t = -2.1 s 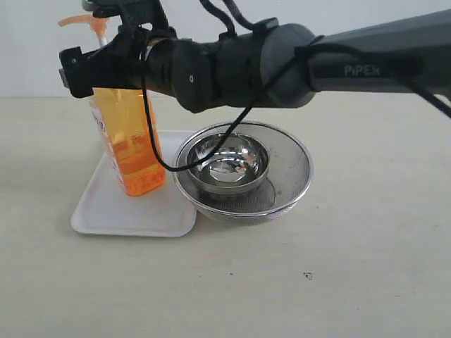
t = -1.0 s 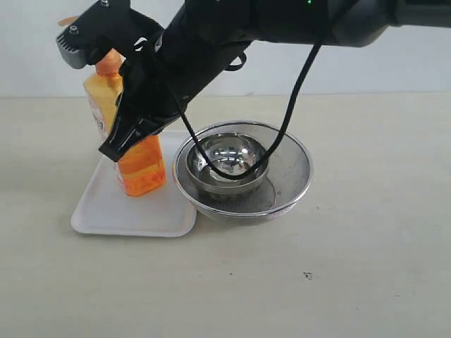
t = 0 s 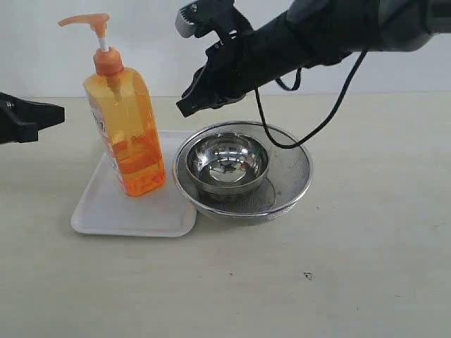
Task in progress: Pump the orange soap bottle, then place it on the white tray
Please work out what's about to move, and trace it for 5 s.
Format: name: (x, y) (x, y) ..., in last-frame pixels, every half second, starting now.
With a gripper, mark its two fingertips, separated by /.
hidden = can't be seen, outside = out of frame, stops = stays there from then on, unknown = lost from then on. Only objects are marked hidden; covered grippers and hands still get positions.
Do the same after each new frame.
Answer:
orange soap pump bottle: (124, 121) (126, 121) (133, 119) (128, 120) stops
robot's left gripper: (60, 113)/(62, 114) (77, 110)/(79, 111) (101, 104)/(103, 105) (97, 103)/(99, 104) (97, 103)/(99, 104) (26, 19)/(28, 21) outside stops
robot's right gripper: (186, 97)/(187, 97) (170, 110)/(170, 110) (163, 107)/(163, 107) (150, 112)/(150, 112) (150, 112)/(150, 112) (172, 50)/(172, 50) (228, 9)/(228, 9) (272, 16)/(272, 16) outside outside outside

